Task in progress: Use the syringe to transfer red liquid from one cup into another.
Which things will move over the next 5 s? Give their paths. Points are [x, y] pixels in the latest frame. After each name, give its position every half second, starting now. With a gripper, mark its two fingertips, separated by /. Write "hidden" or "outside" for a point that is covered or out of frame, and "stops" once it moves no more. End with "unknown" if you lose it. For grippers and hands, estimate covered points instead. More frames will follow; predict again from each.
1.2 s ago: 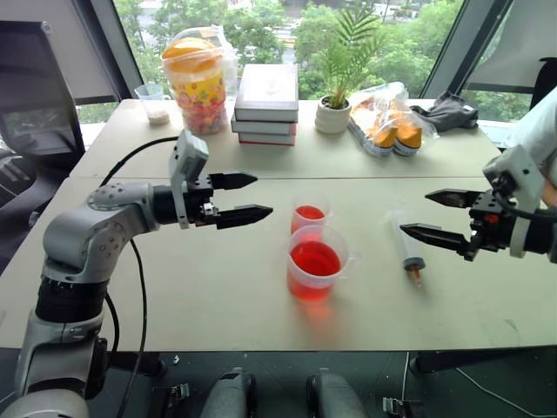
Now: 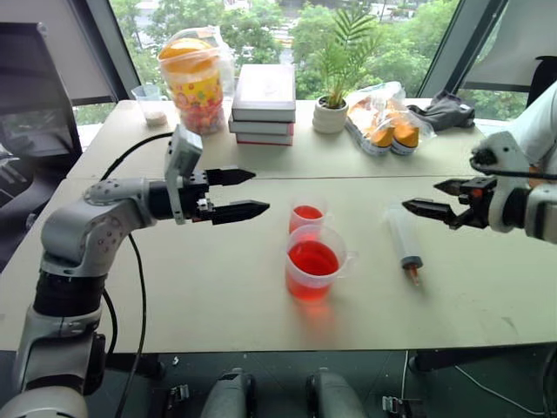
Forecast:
clear plastic syringe: [405, 239] [405, 239] [409, 237] [384, 208] [340, 185] [323, 219] [320, 226] [321, 223] [321, 220] [319, 215] [315, 201]
left gripper: [256, 175]/[270, 206] [267, 173]/[281, 204] [271, 171]/[285, 204] [272, 167]/[285, 200] [277, 160]/[288, 194] [306, 167]/[313, 203] [319, 177]/[324, 189] [321, 171]/[326, 178] [320, 163]/[324, 169] [313, 147]/[319, 165] [301, 125]/[313, 160]
right gripper: [433, 185]/[401, 204] [412, 214]/[386, 223] [401, 224]/[386, 231] [382, 193]/[363, 199] [352, 167]/[322, 174] [331, 200]/[304, 212] [327, 207]/[300, 221] [328, 204]/[302, 218] [329, 203]/[303, 216] [325, 201]/[299, 216] [321, 189]/[296, 204]

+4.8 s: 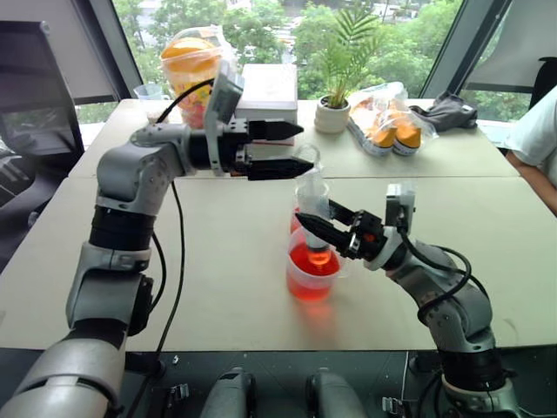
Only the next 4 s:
clear plastic syringe: [315, 210] [315, 187] [316, 164] [316, 162] [313, 163] [312, 165] [324, 164] [359, 160] [393, 155]
left gripper: [304, 130]/[314, 165] [297, 119]/[310, 153] [290, 108]/[306, 140] [318, 104]/[327, 118] [321, 110]/[326, 117] [320, 117]/[325, 123] [312, 126]/[318, 136] [295, 142]/[304, 162] [278, 158]/[289, 187]
right gripper: [320, 198]/[295, 213] [321, 175]/[297, 189] [323, 153]/[298, 165] [323, 151]/[298, 163] [320, 152]/[296, 166] [319, 151]/[294, 165] [330, 147]/[307, 160] [360, 142]/[340, 151] [390, 138]/[373, 142]

